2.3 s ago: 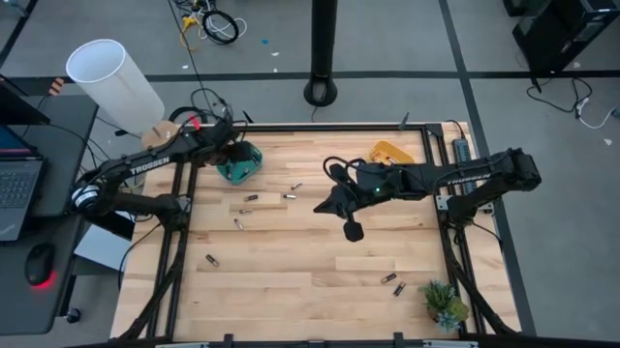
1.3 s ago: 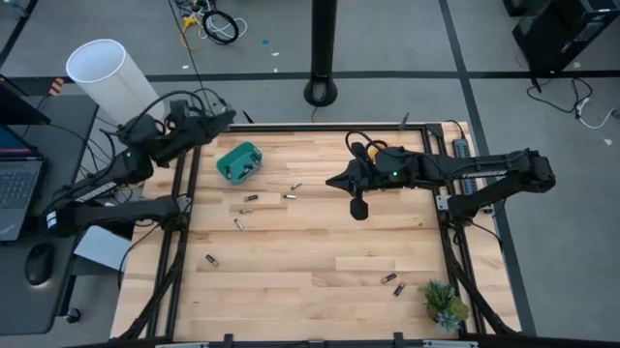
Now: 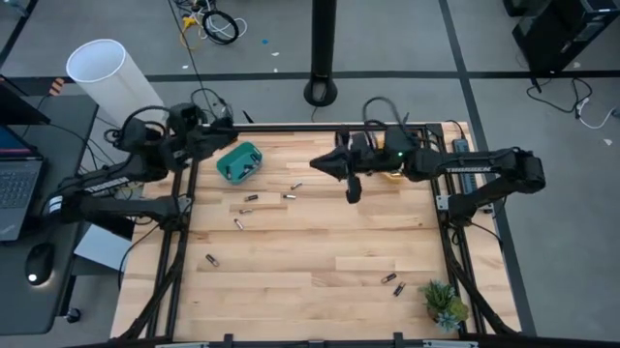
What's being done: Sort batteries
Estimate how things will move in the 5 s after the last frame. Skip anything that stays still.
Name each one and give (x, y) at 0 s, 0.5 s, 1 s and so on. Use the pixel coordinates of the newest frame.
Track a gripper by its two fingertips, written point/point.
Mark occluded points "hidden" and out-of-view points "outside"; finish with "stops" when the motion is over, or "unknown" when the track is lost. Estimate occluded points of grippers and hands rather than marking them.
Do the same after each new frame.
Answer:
robot's left gripper: (238, 134)/(228, 139) (234, 135)/(223, 140) (236, 125)/(226, 127) (241, 119)/(230, 120) (261, 127)/(255, 126) (276, 133)/(274, 134) (250, 158)/(256, 161) (230, 217)/(238, 221) (217, 248)/(221, 256) (210, 248)/(210, 257) (211, 251)/(207, 260)
robot's right gripper: (311, 163)/(311, 161) (301, 169)/(300, 168) (303, 172)/(303, 171) (306, 175)/(305, 174) (299, 165)/(299, 164) (288, 137)/(289, 136) (326, 156)/(326, 155) (327, 165)/(328, 164) (323, 166)/(323, 165) stops

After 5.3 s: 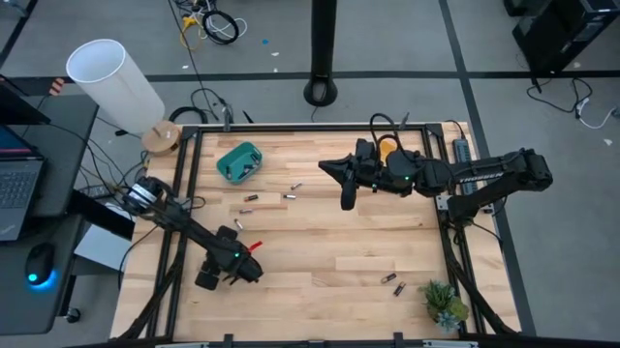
robot's left gripper: (212, 254)/(208, 263) (213, 254)/(212, 257) (219, 247)/(219, 250) (233, 226)/(233, 229) (250, 189)/(254, 191) (241, 164)/(246, 164) (241, 169)/(248, 172) (248, 207)/(253, 212) (240, 225)/(240, 232) (238, 220)/(236, 228) (240, 217)/(236, 224)
robot's right gripper: (319, 164)/(320, 163) (320, 163)/(320, 162) (319, 167)/(319, 166) (318, 175)/(318, 174) (319, 166)/(319, 166) (326, 190)/(326, 189) (322, 191)/(322, 190) (319, 181)/(319, 180) (319, 178)/(319, 177) (319, 186)/(319, 186) (319, 190)/(319, 189)

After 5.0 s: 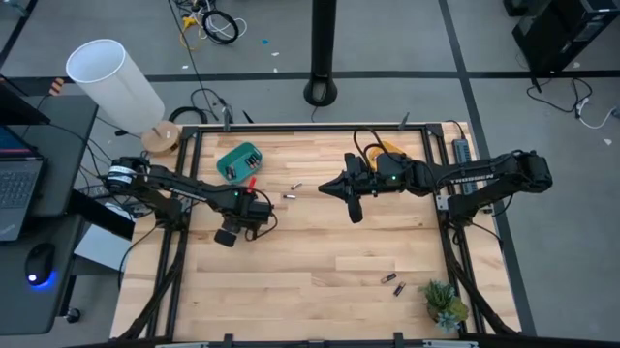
robot's left gripper: (240, 217)/(236, 224) (240, 219)/(236, 225) (242, 223)/(242, 224) (250, 215)/(250, 215) (264, 234)/(264, 238) (253, 221)/(255, 225) (252, 219)/(256, 228) (254, 223)/(257, 233) (251, 225)/(253, 234) (249, 226)/(251, 235) (251, 231)/(251, 238)

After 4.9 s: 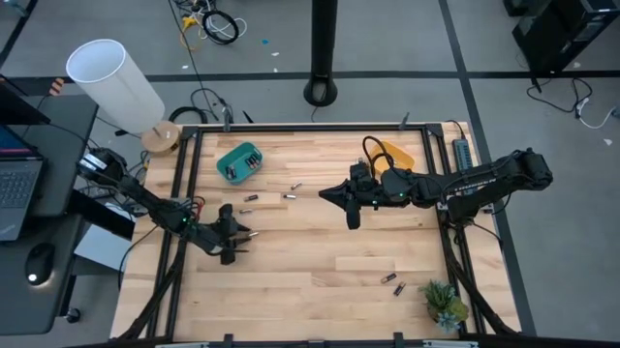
silver battery: (253, 235) (255, 235) (257, 236) (264, 254) (270, 270) (274, 278) hidden hidden hidden hidden hidden
robot's left gripper: (251, 231)/(251, 240) (251, 237)/(251, 237) (255, 234)/(255, 234) (269, 226)/(269, 227) (251, 196)/(251, 197) (241, 179)/(241, 180) (241, 179)/(241, 180) (242, 183)/(242, 184) (246, 189)/(246, 190) (269, 191)/(270, 191) (276, 176)/(277, 176)
robot's right gripper: (319, 194)/(319, 194) (319, 195)/(319, 194) (320, 199)/(320, 198) (299, 248)/(299, 244) (274, 283)/(271, 270) (269, 291)/(267, 279) (275, 284)/(274, 282) (273, 260)/(272, 258) (290, 212)/(290, 210) (362, 162)/(363, 160) (390, 150)/(393, 147)

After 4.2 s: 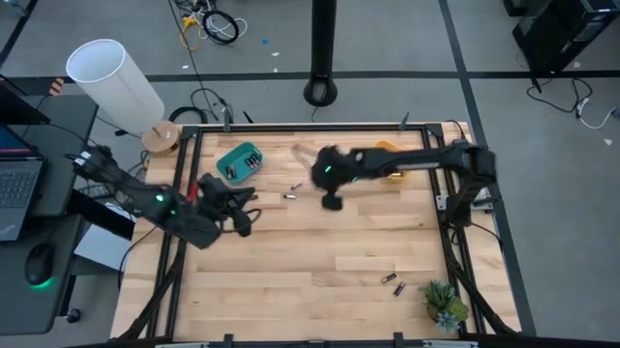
robot's left gripper: (255, 189)/(256, 189) (273, 186)/(274, 186) (281, 180)/(282, 181) (283, 182)/(283, 182) (286, 184)/(286, 185) (286, 183)/(286, 183) (283, 178)/(283, 178) stops
robot's right gripper: (316, 185)/(316, 183) (380, 154)/(381, 153) (387, 153)/(392, 148) (362, 167)/(365, 162) (351, 178)/(352, 175) (359, 196)/(358, 187) (368, 186)/(363, 179) (369, 179)/(364, 171) (373, 175)/(366, 169) (361, 174)/(356, 171) (345, 179)/(342, 174)

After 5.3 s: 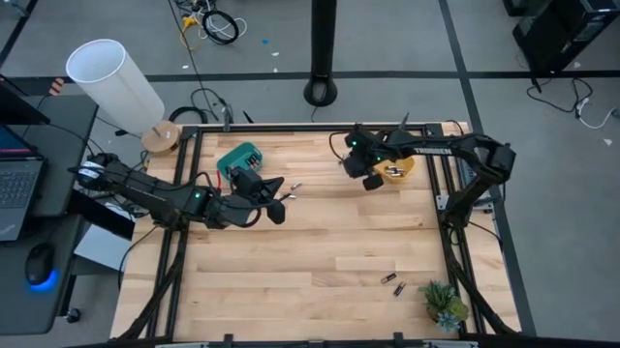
thin silver battery: (343, 160) hidden hidden hidden hidden hidden hidden hidden (309, 134) stops
robot's right gripper: (352, 171)/(349, 166) (348, 165)/(345, 159) (348, 160)/(345, 155) (346, 165)/(343, 160) (341, 173)/(341, 172) (329, 172)/(329, 172) (308, 144)/(308, 140) (310, 149)/(311, 147) (309, 142)/(309, 140) (348, 163)/(351, 155) (360, 175)/(359, 161)

